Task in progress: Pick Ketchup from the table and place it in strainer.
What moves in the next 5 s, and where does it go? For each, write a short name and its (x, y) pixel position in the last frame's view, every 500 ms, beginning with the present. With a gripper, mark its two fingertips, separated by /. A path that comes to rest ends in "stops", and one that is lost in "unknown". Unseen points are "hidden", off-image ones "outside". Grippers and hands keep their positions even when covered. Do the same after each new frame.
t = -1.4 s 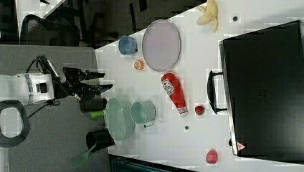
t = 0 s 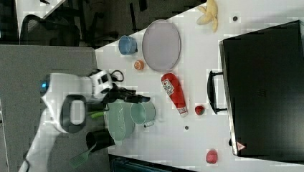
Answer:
red ketchup bottle: (174, 93) (174, 93) (174, 92) (174, 92) (174, 92) (171, 94) (148, 97) (113, 99) (103, 109) (102, 118) (108, 118)
black robot gripper: (150, 99)/(137, 93) (161, 88)/(149, 87) (168, 85)/(157, 85) (173, 87)/(162, 88) (178, 89)/(167, 90) (178, 93)/(166, 94) (156, 97)/(144, 97) (121, 98)/(108, 100) (110, 109)/(99, 111) (107, 120)/(96, 121) (108, 117)/(96, 118)

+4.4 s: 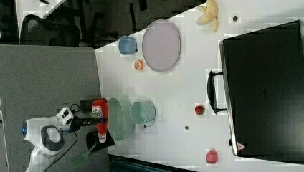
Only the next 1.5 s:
red ketchup bottle: (101, 118) (107, 118) (113, 118) (119, 118)
black robot gripper: (106, 120)/(96, 121) (108, 117)/(96, 118) (109, 114)/(96, 116) (111, 112)/(96, 113)

